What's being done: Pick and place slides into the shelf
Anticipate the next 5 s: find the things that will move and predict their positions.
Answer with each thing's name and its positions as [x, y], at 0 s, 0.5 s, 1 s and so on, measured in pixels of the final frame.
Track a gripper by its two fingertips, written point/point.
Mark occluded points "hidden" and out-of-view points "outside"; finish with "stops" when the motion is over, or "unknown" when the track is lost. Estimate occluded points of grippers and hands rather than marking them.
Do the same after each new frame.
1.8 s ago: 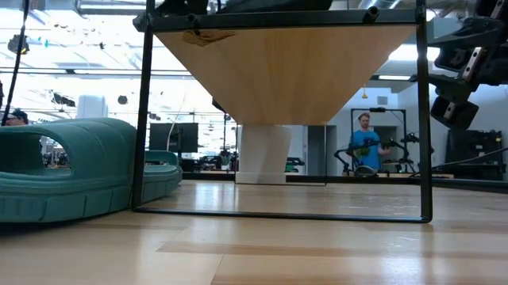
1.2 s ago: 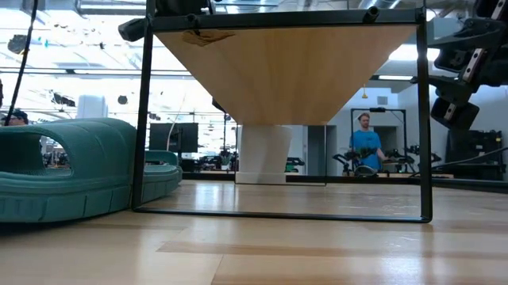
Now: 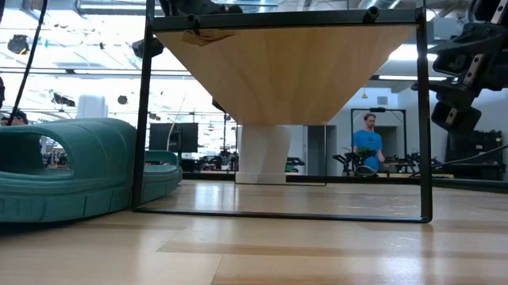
robot's left gripper: [205, 79]/[205, 79] [197, 88]/[197, 88] [205, 87]/[202, 89] [205, 88]/[202, 90] [207, 90]/[204, 91] [211, 88]/[198, 95] [206, 72]/[192, 82] [161, 53]/[155, 56] [133, 54]/[128, 46] [114, 72]/[114, 57] [109, 76]/[108, 49]

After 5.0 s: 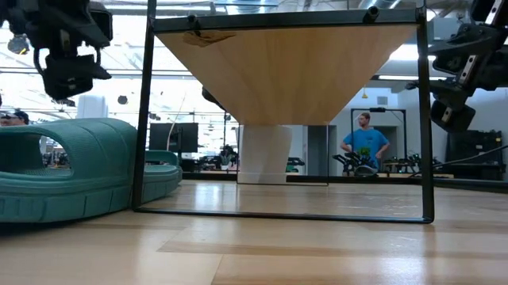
robot's left gripper: [109, 76]/[108, 49] [118, 98]/[126, 83] [129, 100]/[132, 97] [120, 96]/[120, 96] [134, 113]/[134, 113] [146, 128]/[146, 128] [151, 125]/[151, 126] [152, 122]/[150, 126] [151, 126]/[150, 130] [148, 137]/[147, 143] [150, 139]/[149, 145]
robot's right gripper: [419, 57]/[410, 82] [417, 58]/[409, 83] [418, 59]/[408, 82] [423, 58]/[412, 82] [426, 57]/[414, 81] [426, 57]/[414, 81] [426, 57]/[414, 81] [433, 56]/[418, 80] stops

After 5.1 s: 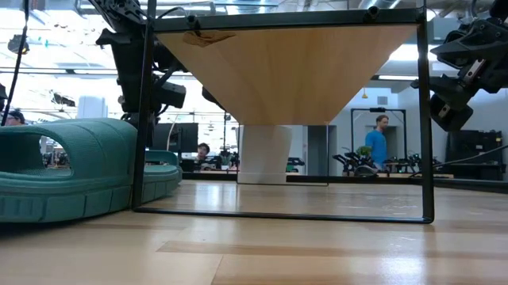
green slide sandal: [151, 170] [151, 170] [148, 170] [139, 158] [127, 127] [119, 77] [129, 40] [151, 20] [172, 8] [192, 5] [212, 3]
robot's left gripper: [151, 139]/[149, 145] [152, 144]/[150, 150] [144, 154]/[142, 161] [134, 151]/[134, 151] [120, 114]/[120, 114] [123, 75]/[123, 75] [139, 27]/[139, 27] [168, 2]/[168, 2] outside outside outside

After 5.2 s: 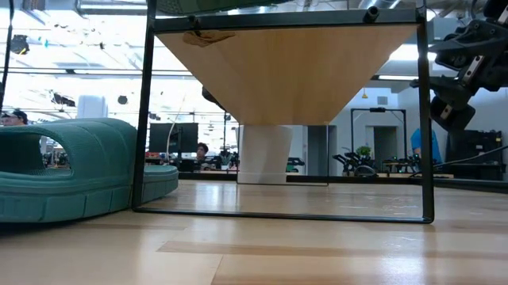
green slide sandal: [218, 2] [246, 2] [254, 3] [282, 6] [294, 9] [295, 12] [293, 15] [289, 30] [285, 47] [282, 60] [284, 62]
robot's left gripper: outside outside outside [292, 8]/[292, 8] [295, 18]/[295, 18] [293, 25]/[293, 25] [293, 24]/[293, 24] [295, 36]/[295, 36] [293, 45]/[292, 45] [291, 48]/[289, 49] [290, 49]/[287, 52]

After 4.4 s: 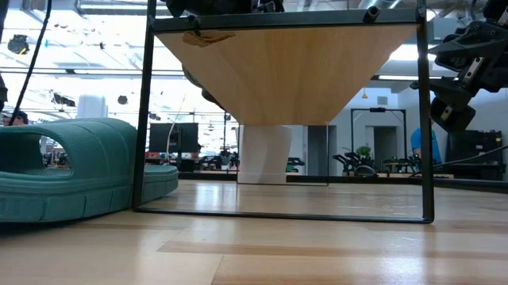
robot's left gripper: [291, 47]/[289, 49] [290, 49]/[288, 51] [292, 51]/[284, 59] [292, 50]/[283, 60] [291, 50]/[281, 60] [267, 47]/[254, 56] [181, 52]/[161, 49] [132, 50]/[113, 38] [43, 32]/outside [11, 53]/outside outside

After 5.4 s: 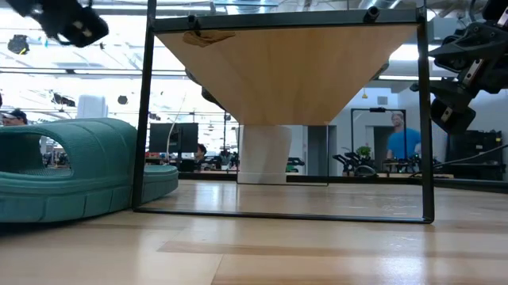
robot's left gripper: [46, 34]/[23, 18] [91, 44]/[72, 36] [136, 51]/[121, 45] [146, 93]/[138, 91] [154, 113]/[147, 110] [156, 148]/[142, 145] [156, 153]/[139, 149] [160, 151]/[144, 148] stops

